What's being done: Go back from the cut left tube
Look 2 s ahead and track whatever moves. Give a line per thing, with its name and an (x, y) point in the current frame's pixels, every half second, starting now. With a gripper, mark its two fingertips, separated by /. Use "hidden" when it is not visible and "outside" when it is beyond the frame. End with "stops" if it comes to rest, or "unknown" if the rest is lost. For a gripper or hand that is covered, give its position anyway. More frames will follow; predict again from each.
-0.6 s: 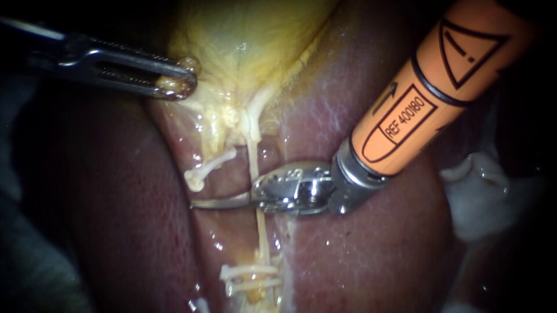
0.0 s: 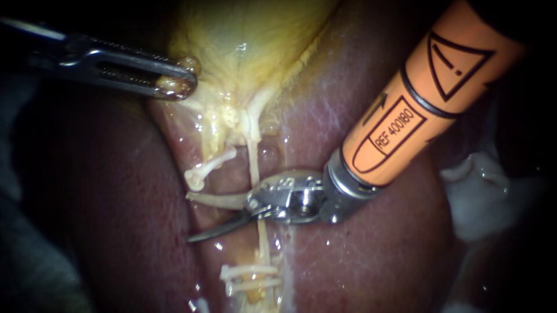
yellow gallbladder: (246, 48) (246, 48) (249, 50) (256, 54) (262, 57)
left gripper: (195, 85)/(197, 67) (194, 85)/(196, 67) (198, 89)/(200, 71) (212, 98)/(215, 81) (225, 103)/(229, 85)
right gripper: (186, 196)/(187, 241) (247, 202)/(252, 254) (325, 164)/(327, 219) (347, 151)/(348, 207) (348, 151)/(349, 207)

